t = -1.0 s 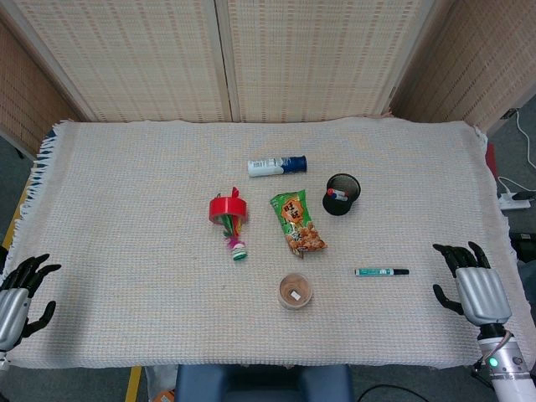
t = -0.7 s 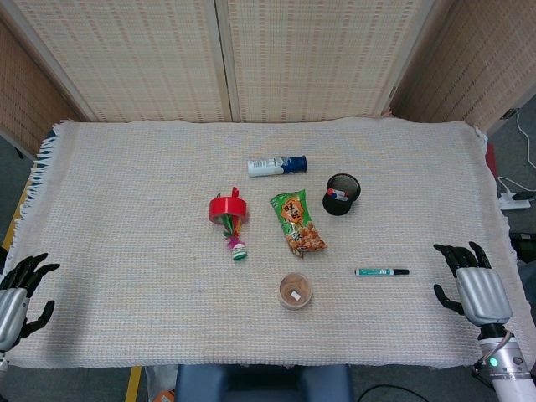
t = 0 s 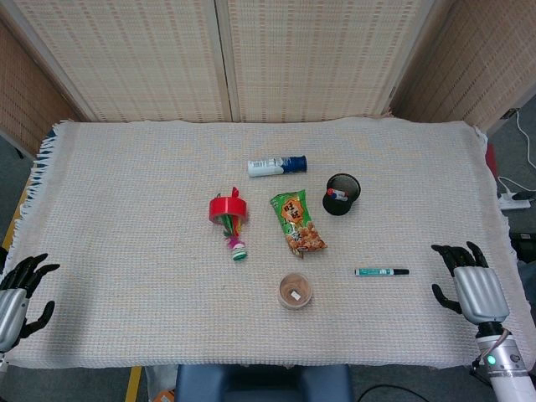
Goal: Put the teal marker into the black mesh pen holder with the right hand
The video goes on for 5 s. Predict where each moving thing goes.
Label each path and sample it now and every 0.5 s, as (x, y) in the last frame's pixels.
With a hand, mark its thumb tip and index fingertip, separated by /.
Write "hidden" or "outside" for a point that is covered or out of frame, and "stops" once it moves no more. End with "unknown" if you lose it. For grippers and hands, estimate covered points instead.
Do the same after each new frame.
teal marker: (382, 272) (382, 272) (382, 272) (382, 272) (384, 271) (379, 241) (371, 194) (337, 175) (330, 184) (336, 189) (335, 195)
left hand: (52, 301)/(59, 265) (49, 301)/(57, 265) (45, 300)/(52, 264) (43, 300)/(50, 263) (43, 299)/(49, 263) (43, 299)/(49, 263) (41, 299)/(47, 262) stops
right hand: (435, 285)/(432, 246) (390, 273)/(379, 239) (363, 278)/(353, 258) (365, 278)/(358, 264) (366, 275)/(363, 267) (362, 242)/(361, 233) (366, 190)/(369, 180) (333, 171)/(335, 162) (326, 181)/(327, 171) (336, 187)/(337, 173) (349, 191)/(342, 170)

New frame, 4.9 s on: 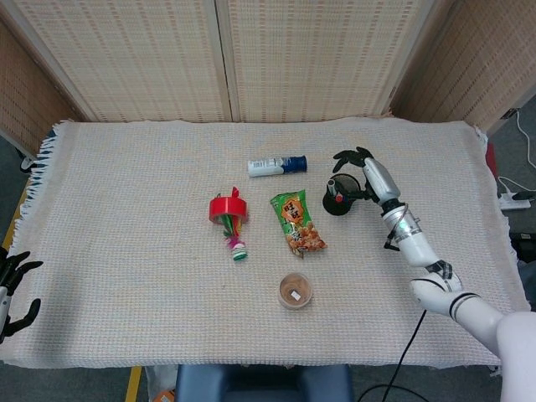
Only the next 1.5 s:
right hand: (341, 193)/(333, 172) (380, 183)/(379, 164) (448, 278)/(447, 263) (453, 286)/(454, 275)

